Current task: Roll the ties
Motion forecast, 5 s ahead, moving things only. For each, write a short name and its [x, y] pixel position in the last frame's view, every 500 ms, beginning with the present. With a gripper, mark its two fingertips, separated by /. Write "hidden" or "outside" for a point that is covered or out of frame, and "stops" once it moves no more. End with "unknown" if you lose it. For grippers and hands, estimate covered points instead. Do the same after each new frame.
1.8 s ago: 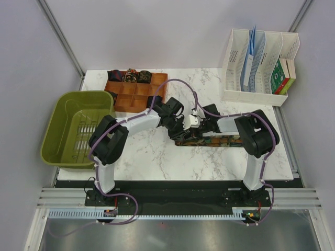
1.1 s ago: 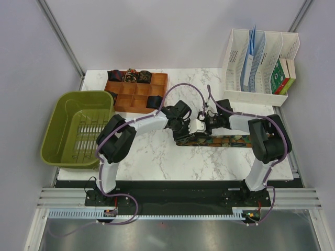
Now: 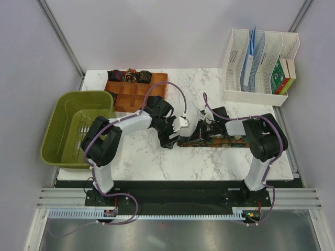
robot's left gripper: [170, 135]/[172, 148] [180, 134]/[181, 148] [180, 141]/[180, 148] [181, 138]/[182, 150] [183, 144]/[183, 146] [183, 144]/[183, 146] [183, 144]/[183, 146] [178, 141]/[178, 152] [178, 138]/[179, 149] [180, 139]/[181, 144] [182, 141]/[182, 146]

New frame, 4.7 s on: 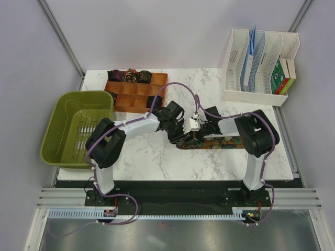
robot's left gripper: [181, 140]/[182, 144] [182, 143]/[182, 147] [184, 143]/[184, 148] [185, 143]/[185, 148] [180, 142]/[181, 151] [175, 132]/[178, 146] [184, 138]/[186, 150] [183, 142]/[184, 148] [177, 136]/[178, 148] [177, 133]/[179, 146] [181, 136]/[183, 146]
robot's right gripper: [182, 144]/[182, 144] [184, 144]/[184, 144] [190, 137]/[195, 140] [189, 139]/[193, 141] [191, 144]/[191, 144] [191, 145]/[191, 145] [190, 145]/[190, 145] stops

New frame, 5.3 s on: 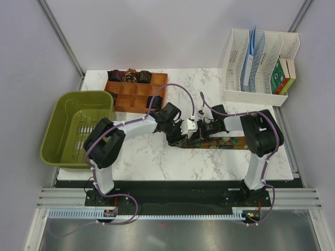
robot's left gripper: [180, 138]/[181, 146] [187, 139]/[188, 145] [189, 141]/[189, 146] [191, 142]/[191, 147] [191, 142]/[191, 148] [187, 141]/[188, 150] [180, 143]/[180, 147] [181, 144]/[181, 148] [181, 144]/[181, 148] [177, 142]/[178, 151] [174, 140]/[176, 152]
robot's right gripper: [188, 143]/[188, 143] [186, 145]/[186, 145] [187, 144]/[188, 144] [195, 139]/[199, 142] [192, 142]/[195, 144] [194, 144]/[194, 144] [194, 146]/[194, 146] [196, 140]/[200, 143] [190, 140]/[195, 144] [192, 145]/[192, 145] [192, 145]/[192, 145]

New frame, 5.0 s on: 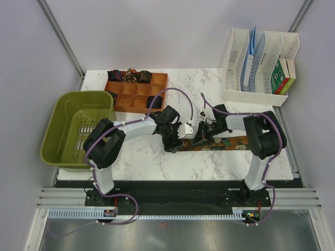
robot's left gripper: [174, 140]/[175, 152] [175, 141]/[176, 149] [175, 142]/[175, 149] [189, 139]/[189, 145] [191, 142]/[191, 148] [191, 144]/[191, 148] [191, 144]/[191, 148] [190, 142]/[190, 151] [188, 140]/[188, 152] [190, 137]/[192, 148] [195, 139]/[195, 144]
robot's right gripper: [192, 145]/[192, 145] [192, 145]/[192, 145] [191, 147]/[191, 147] [191, 147]/[191, 147] [192, 146]/[193, 147] [200, 139]/[203, 141] [194, 141]/[197, 143] [197, 144]/[197, 144] [200, 145]/[200, 145] [199, 145]/[199, 145] [196, 145]/[196, 145]

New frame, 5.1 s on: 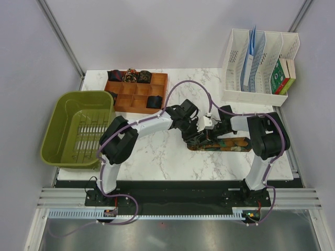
orange and green patterned tie: [221, 144] [222, 145] [223, 145] [223, 144] [223, 143] [221, 143] [219, 143] [217, 144] [215, 144] [212, 144] [210, 143]
robot's left gripper: [196, 140]/[196, 144] [196, 143]/[197, 147] [199, 144]/[199, 148] [199, 144]/[200, 149] [190, 142]/[191, 154] [186, 139]/[189, 152] [187, 144]/[189, 150] [188, 143]/[190, 149] [187, 144]/[188, 155] [184, 140]/[186, 152] [182, 136]/[184, 148]
robot's right gripper: [195, 145]/[195, 145] [198, 143]/[201, 145] [205, 139]/[209, 142] [204, 144]/[206, 145] [205, 146]/[205, 146] [202, 147]/[202, 147] [199, 147]/[199, 147] [194, 147]/[194, 147] [192, 149]/[192, 149] [189, 147]/[189, 147] [187, 145]/[187, 145]

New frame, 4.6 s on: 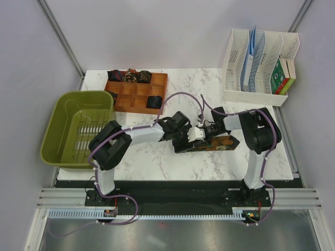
robot's left gripper: [184, 139]/[186, 151] [182, 137]/[184, 148] [184, 141]/[184, 147] [184, 141]/[184, 147] [184, 141]/[184, 147] [178, 137]/[180, 148] [187, 139]/[187, 145] [189, 141]/[190, 147] [191, 144]/[191, 150] stops
robot's right gripper: [189, 147]/[189, 147] [187, 145]/[187, 145] [186, 144]/[188, 145] [189, 143]/[191, 144] [190, 144]/[190, 144] [190, 144]/[190, 144] [190, 144]/[190, 144] [191, 145]/[191, 145] [196, 145]/[198, 146] [201, 139]/[206, 142] [200, 144]/[202, 146]

